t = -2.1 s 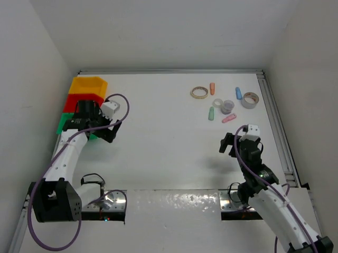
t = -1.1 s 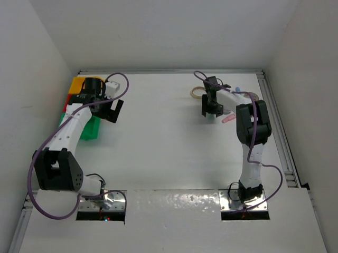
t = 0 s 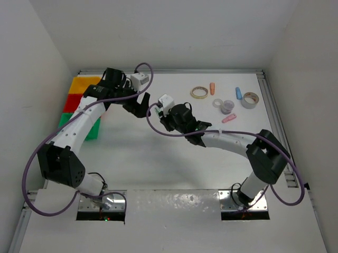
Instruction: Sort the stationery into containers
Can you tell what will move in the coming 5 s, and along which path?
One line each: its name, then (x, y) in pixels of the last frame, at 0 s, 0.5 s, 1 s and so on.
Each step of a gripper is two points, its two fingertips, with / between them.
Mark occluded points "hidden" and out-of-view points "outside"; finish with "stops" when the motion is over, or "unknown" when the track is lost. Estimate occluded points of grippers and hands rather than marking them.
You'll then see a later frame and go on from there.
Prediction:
green highlighter: (158, 111) (151, 105) (147, 105) (122, 100) (93, 91) (88, 84) (91, 87) (93, 89) stops
pink highlighter: (229, 119) (229, 119) (229, 119) (229, 119) (229, 119) (229, 119) (229, 119) (229, 119) (230, 119) (229, 122) (212, 124)
robot's left gripper: (138, 105)/(149, 113) (144, 107)/(151, 110) (148, 109)/(148, 109) (123, 102)/(124, 102) (80, 80)/(80, 80) (84, 82)/(85, 81) (77, 84)/(86, 78) (66, 64)/(78, 59) (73, 81)/(84, 75) (70, 77)/(81, 72) (105, 80)/(117, 80)
robot's right gripper: (163, 119)/(165, 117) (151, 114)/(153, 112) (151, 115)/(153, 113) (147, 119)/(162, 109) (163, 117)/(179, 111) (168, 121)/(184, 116) (196, 111)/(202, 110) (222, 115)/(234, 120) (224, 116)/(234, 122) (233, 120)/(234, 121) (203, 119)/(205, 118)

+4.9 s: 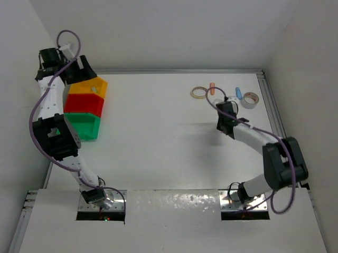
pink highlighter: (224, 130) (155, 99) hidden hidden (79, 78) (87, 77) (86, 92) (86, 92) (86, 92) (86, 92) hidden
robot's left gripper: (84, 78)/(97, 75) (140, 95)/(149, 97) (148, 102)/(150, 103) (145, 101)/(146, 101) (75, 76)/(77, 75) (82, 74)/(84, 73) (78, 82)/(88, 77) (78, 69)/(91, 66) (86, 78)/(97, 75) (85, 77)/(97, 74) (116, 76)/(128, 78)
robot's right gripper: (223, 125)/(225, 125) (158, 106)/(160, 105) (151, 106)/(153, 105) (144, 110)/(159, 101) (163, 108)/(180, 102) (173, 109)/(190, 104) (210, 74)/(214, 75) (232, 92)/(241, 94) (237, 93)/(246, 95) (241, 97)/(241, 97) (223, 81)/(225, 81)

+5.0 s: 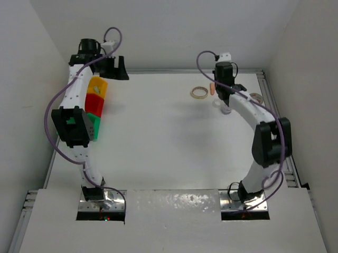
blue highlighter: hidden (160, 97) hidden hidden (93, 75) (90, 81) (89, 87) (88, 91) (88, 91) (88, 91) hidden
orange highlighter: (212, 89) (212, 89) (212, 89) (212, 89) (212, 89) (212, 89) (212, 89) (213, 89) (215, 90) hidden (160, 91)
robot's left gripper: (116, 76)/(128, 78) (148, 86)/(156, 90) (152, 97)/(159, 100) (156, 99)/(156, 99) (98, 73)/(99, 73) (87, 79)/(88, 78) (77, 82)/(90, 79) (68, 65)/(85, 62) (70, 67)/(87, 64) (76, 68)/(91, 66) (124, 71)/(136, 73)
robot's right gripper: (223, 81)/(225, 81) (167, 103)/(169, 101) (158, 101)/(160, 99) (156, 102)/(158, 100) (161, 104)/(177, 96) (168, 106)/(185, 100) (184, 88)/(192, 86) (214, 84)/(217, 84) (215, 89)/(219, 91) (221, 94)/(222, 94) (181, 88)/(183, 87)

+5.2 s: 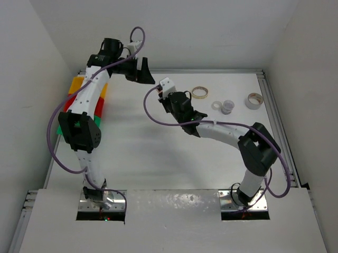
orange highlighter: (160, 91) (153, 90) hidden (96, 78) (86, 84) (87, 89) stops
robot's left gripper: (143, 79)/(153, 82) (150, 88)/(155, 89) (146, 88)/(147, 89) (78, 74)/(79, 74) (81, 81)/(85, 79) (76, 78)/(85, 75) (87, 67)/(95, 65) (92, 80)/(100, 78) (94, 83)/(102, 80) stops
robot's right gripper: (165, 96)/(166, 95) (155, 93)/(156, 92) (147, 98)/(162, 90) (167, 95)/(185, 90) (179, 101)/(196, 98) (218, 99)/(225, 101) (254, 101)/(261, 110) (258, 93)/(263, 102) (258, 94)/(262, 106) (260, 95)/(262, 106) (258, 108)/(258, 108)

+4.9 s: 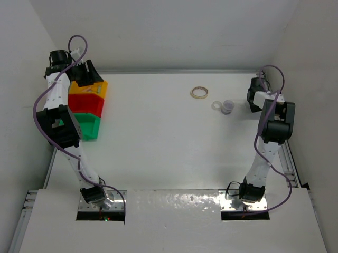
wide grey tape roll: (254, 102) (247, 98) (226, 88) (188, 96) (163, 107) (155, 107) (149, 105) (87, 97) (81, 96) (81, 98) (82, 102)
robot's left gripper: (94, 83)/(102, 80) (96, 83)/(104, 80) (116, 79)/(126, 80) (138, 86)/(148, 91) (151, 103)/(161, 107) (154, 103)/(158, 104) (141, 100)/(145, 101) (73, 97)/(77, 95) (73, 98)/(76, 95) (75, 102)/(79, 100) (75, 104)/(78, 102)
robot's right gripper: (257, 104)/(258, 110) (256, 106)/(256, 106) (237, 89)/(237, 89) (192, 95)/(192, 95) (170, 102)/(170, 102) (169, 102)/(169, 102) (160, 101)/(176, 101) (164, 103)/(180, 102) (164, 107)/(180, 105) stops

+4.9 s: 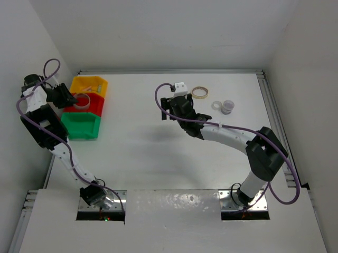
thin beige tape roll: (199, 93) (199, 93) (199, 93) (199, 93) (201, 94) (202, 98) (151, 103) (149, 100) (133, 95) (80, 94) (78, 96)
robot's left gripper: (74, 104)/(78, 102) (73, 105)/(81, 101) (79, 99)/(87, 95) (76, 79)/(85, 76) (79, 86)/(88, 82) (88, 85)/(98, 83) (140, 95)/(148, 98) (145, 103)/(148, 104) (132, 99)/(133, 99) (76, 100)/(77, 99) (76, 100)/(78, 100)
robot's right gripper: (165, 108)/(180, 105) (165, 108)/(181, 105) (177, 105)/(181, 104) (203, 76)/(213, 82) (209, 96)/(214, 99) (212, 99)/(212, 99) (160, 97)/(160, 97) (159, 95)/(159, 95) (151, 98)/(165, 96) (159, 101)/(173, 100) (160, 102)/(174, 101)

